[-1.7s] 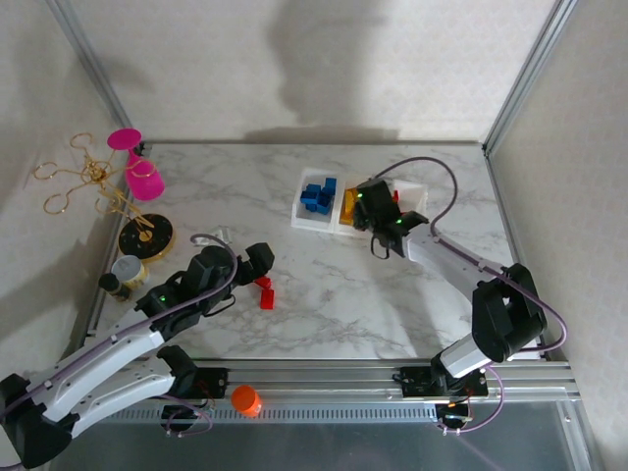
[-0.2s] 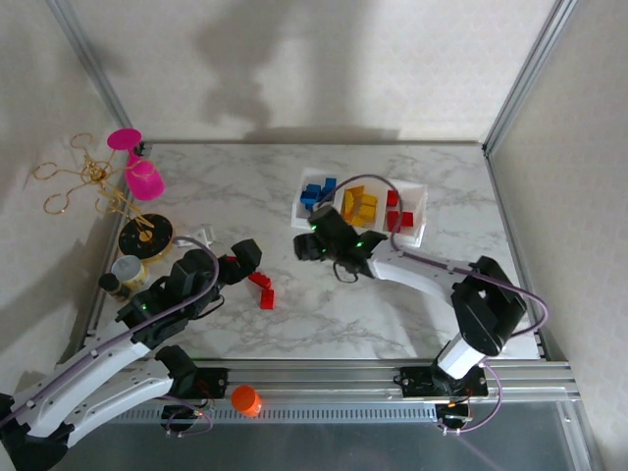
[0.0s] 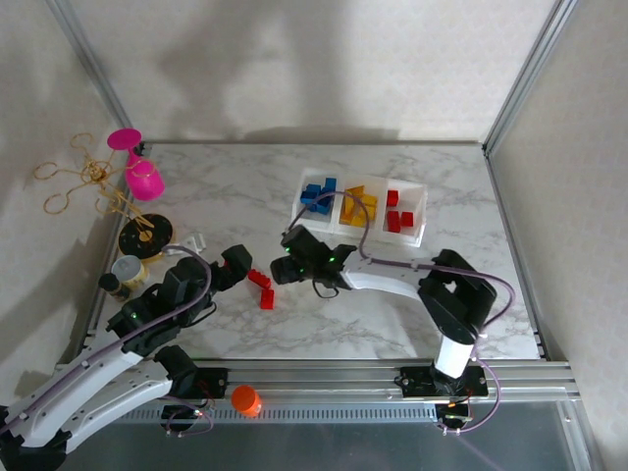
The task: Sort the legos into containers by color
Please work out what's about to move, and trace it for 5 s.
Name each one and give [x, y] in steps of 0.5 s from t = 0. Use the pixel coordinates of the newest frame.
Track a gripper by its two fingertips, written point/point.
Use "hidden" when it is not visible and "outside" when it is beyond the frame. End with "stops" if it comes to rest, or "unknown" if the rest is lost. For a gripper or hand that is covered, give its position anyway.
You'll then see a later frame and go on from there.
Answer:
long red lego brick: [259, 279] [259, 279] [261, 276] [270, 262] [315, 227] hidden [407, 212] stops
robot's left gripper: [214, 264]/[243, 249] [203, 270]/[230, 252] [203, 272]/[230, 254] [209, 269]/[238, 252] [240, 256]/[270, 244] [261, 248]/[291, 238] [263, 245]/[294, 236] [251, 241]/[281, 231] [227, 260]/[257, 246] [210, 271]/[238, 254] [206, 273]/[234, 255]
robot's right gripper: [278, 269]/[302, 262] [250, 282]/[270, 270] [255, 278]/[265, 271] [263, 269]/[269, 265] [332, 221]/[338, 220] [395, 197]/[401, 199] [401, 189]/[414, 193] [371, 184]/[391, 188] [302, 241]/[327, 235] [266, 294]/[291, 281] [258, 295]/[284, 285]

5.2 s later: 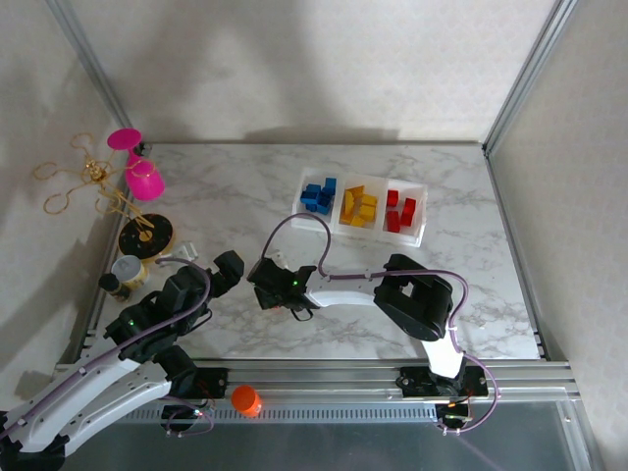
small red lego brick: [270, 299] hidden hidden [272, 298] hidden hidden hidden [391, 202] stops
robot's left gripper: [206, 273]/[234, 255] [206, 274]/[234, 256] [206, 274]/[235, 256] [207, 274]/[235, 256] [230, 261]/[259, 245] [258, 246]/[288, 234] [257, 242]/[286, 231] [228, 247]/[258, 233] [198, 259]/[227, 241] [191, 264]/[220, 244] [194, 264]/[224, 244]
robot's right gripper: [266, 294]/[287, 285] [264, 295]/[286, 288] [266, 294]/[283, 289] [271, 291]/[281, 289] [336, 224]/[346, 225] [400, 195]/[411, 198] [385, 185]/[406, 191] [300, 224]/[327, 221] [232, 261]/[260, 250] [220, 265]/[247, 254] [238, 265]/[252, 259]

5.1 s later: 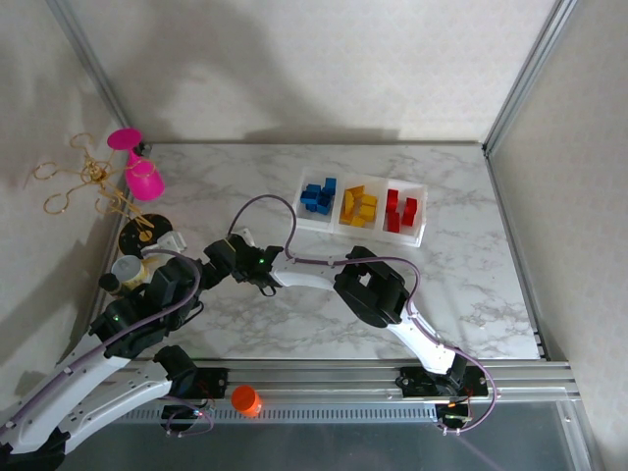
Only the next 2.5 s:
robot's left gripper: [195, 264]/[225, 244] [204, 260]/[233, 242] [245, 246]/[275, 235] [257, 240]/[287, 232] [214, 220]/[249, 208] [164, 240]/[197, 224]
robot's right gripper: [239, 265]/[251, 260] [260, 255]/[269, 252] [351, 206]/[362, 207] [394, 198]/[411, 203] [418, 193]/[451, 206] [443, 226]/[475, 241]

